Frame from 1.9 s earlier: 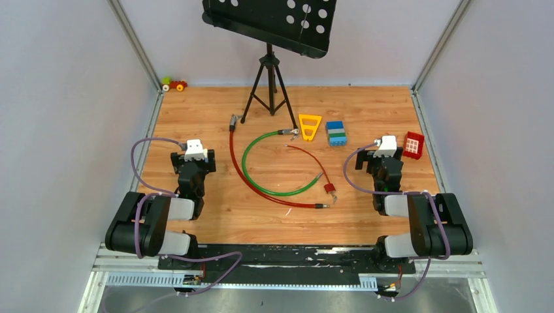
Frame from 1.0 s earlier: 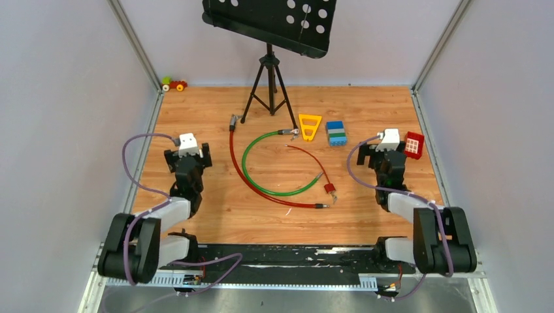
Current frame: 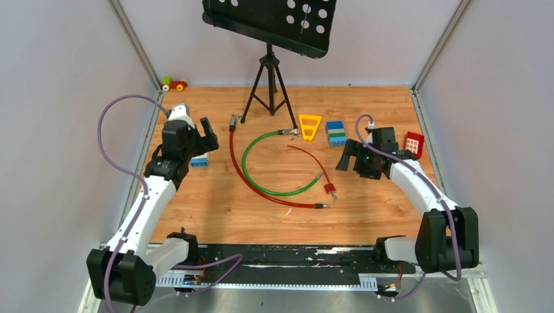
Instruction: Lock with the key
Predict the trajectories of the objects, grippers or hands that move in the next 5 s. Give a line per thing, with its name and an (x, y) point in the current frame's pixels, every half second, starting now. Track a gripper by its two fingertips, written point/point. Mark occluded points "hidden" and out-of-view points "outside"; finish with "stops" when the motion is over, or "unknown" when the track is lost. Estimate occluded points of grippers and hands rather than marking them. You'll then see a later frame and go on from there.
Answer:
small red cable padlock with keys: (319, 169) (319, 169) (320, 169) (320, 169) (320, 165) (321, 154) (308, 157) (291, 160) (284, 170) (286, 176) (287, 175)
robot's left gripper: (192, 143)/(214, 137) (201, 143)/(222, 139) (199, 142)/(221, 138) (199, 142)/(221, 138) (205, 142)/(226, 139) (231, 134)/(251, 138) (242, 123)/(259, 132) (262, 125)/(274, 144) (289, 149)/(294, 170) (296, 170)/(298, 183) (296, 178)/(296, 178)
robot's right gripper: (336, 168)/(358, 174) (322, 189)/(337, 189) (323, 187)/(334, 186) (325, 187)/(334, 186) (325, 182)/(333, 181) (324, 171)/(332, 168) (314, 175)/(319, 170) (312, 181)/(316, 172) (308, 187)/(310, 176) (311, 187)/(313, 175) (315, 188)/(317, 176)

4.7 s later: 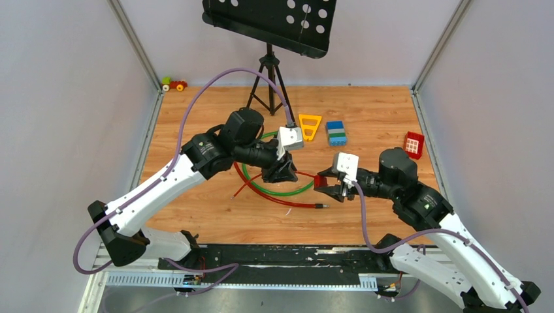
small red cable padlock with keys: (287, 176) (287, 174) (286, 171) (288, 161) (289, 159) (291, 162) (293, 171) (301, 209) (307, 211) (307, 208) (305, 203)
robot's left gripper: (296, 173)/(297, 180) (298, 176)/(298, 176) (295, 170)/(295, 170) (299, 158)/(299, 158) (301, 158)/(301, 158) (297, 148)/(309, 168) (258, 116)/(272, 148) (239, 117)/(255, 149) (275, 135)/(283, 169) (289, 148)/(290, 178) (295, 154)/(294, 178)
robot's right gripper: (314, 188)/(316, 176) (315, 187)/(317, 175) (315, 193)/(320, 167) (316, 173)/(325, 152) (316, 154)/(320, 147) (318, 153)/(321, 148) (319, 162)/(321, 157) (312, 182)/(313, 176) (303, 181)/(303, 174) (300, 173)/(301, 166) (297, 173)/(297, 166)

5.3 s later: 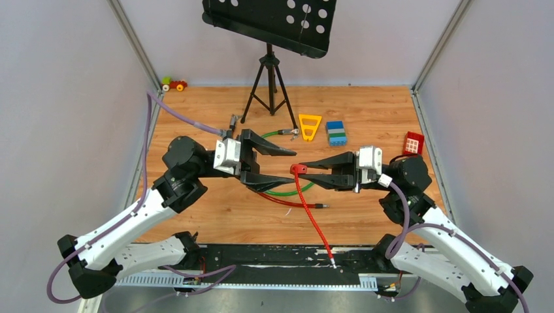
small red cable padlock with keys: (307, 203) (311, 207) (312, 202) (319, 195) (322, 193) (325, 193) (324, 192) (326, 194) (324, 191) stops
robot's left gripper: (296, 155)/(295, 180) (298, 161)/(297, 179) (297, 170)/(297, 170) (297, 166)/(297, 166) (298, 166)/(298, 166) (299, 168)/(299, 168) (300, 155)/(300, 187) (303, 159)/(302, 186) (305, 160)/(304, 180) stops
robot's right gripper: (297, 173)/(298, 166) (298, 175)/(299, 168) (297, 174)/(297, 167) (301, 181)/(303, 165) (304, 177)/(307, 154) (294, 167)/(295, 156) (294, 164)/(294, 162) stops

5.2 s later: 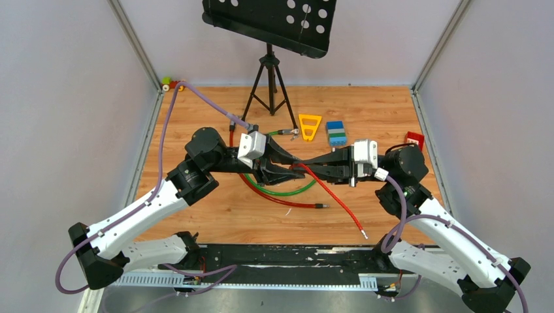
small red cable padlock with keys: (325, 189) (325, 188) (329, 190) (329, 189) (329, 189) (330, 189) (332, 188) (334, 186) (334, 182) (315, 160) (294, 144)
robot's left gripper: (305, 166)/(305, 175) (306, 164)/(305, 177) (306, 166)/(305, 176) (306, 168)/(305, 175) (306, 167)/(305, 176) (306, 167)/(305, 177) (306, 167)/(305, 178) (306, 173)/(306, 173) (304, 173)/(304, 176) (278, 150)/(280, 153) (261, 148)/(263, 151)
robot's right gripper: (292, 166)/(292, 164) (293, 164)/(293, 162) (294, 164)/(294, 163) (294, 164)/(294, 163) (294, 164)/(294, 163) (295, 165)/(295, 163) (295, 164)/(295, 163) (296, 164)/(296, 163) (298, 176)/(300, 152) (318, 186)/(326, 157) (338, 176)/(350, 151)

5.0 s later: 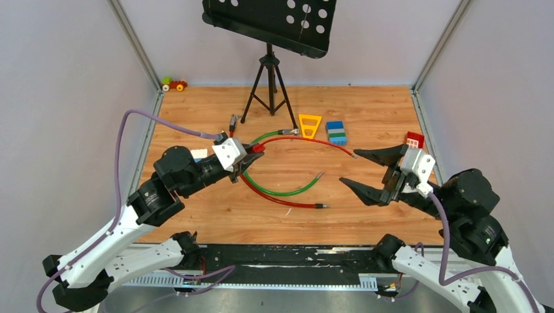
small red cable padlock with keys: (294, 144) (293, 159) (294, 163) (295, 163) (297, 169) (285, 173) stops
robot's left gripper: (261, 148)/(263, 151) (264, 159)/(265, 162) (266, 162)/(267, 165) (266, 164)/(267, 168) (283, 175)/(284, 179) (290, 174)/(290, 178) (290, 180)/(290, 184) stops
robot's right gripper: (338, 177)/(350, 152) (320, 166)/(327, 151) (323, 171)/(328, 160) (323, 168)/(324, 167) (310, 166)/(311, 164) (288, 180)/(288, 178) (284, 174)/(284, 172) stops

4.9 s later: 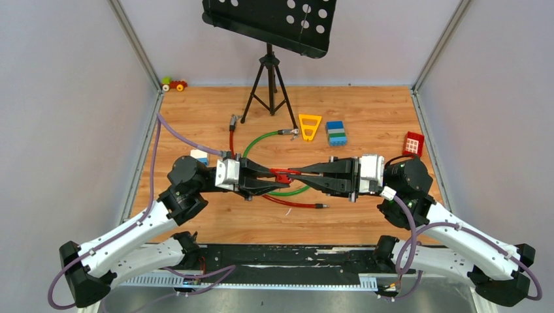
small red cable padlock with keys: (283, 175) (284, 176) (285, 176) (284, 175) (284, 174) (285, 172) (288, 172) (288, 170) (277, 163) (257, 149) (237, 137)
robot's left gripper: (290, 179)/(290, 183) (291, 181)/(291, 185) (291, 181)/(291, 185) (293, 181)/(293, 185) (293, 179)/(292, 183) (293, 178)/(293, 182) (293, 178)/(293, 182) (292, 177)/(292, 180) (290, 175)/(290, 179) (281, 162)/(281, 166) (255, 142)/(255, 146)
robot's right gripper: (286, 174)/(286, 172) (285, 173)/(286, 171) (287, 175)/(287, 173) (287, 175)/(287, 173) (283, 174)/(284, 172) (285, 175)/(286, 173) (285, 175)/(285, 173) (280, 186)/(283, 171) (282, 191)/(286, 168) (286, 187)/(291, 165) (275, 174)/(280, 154)

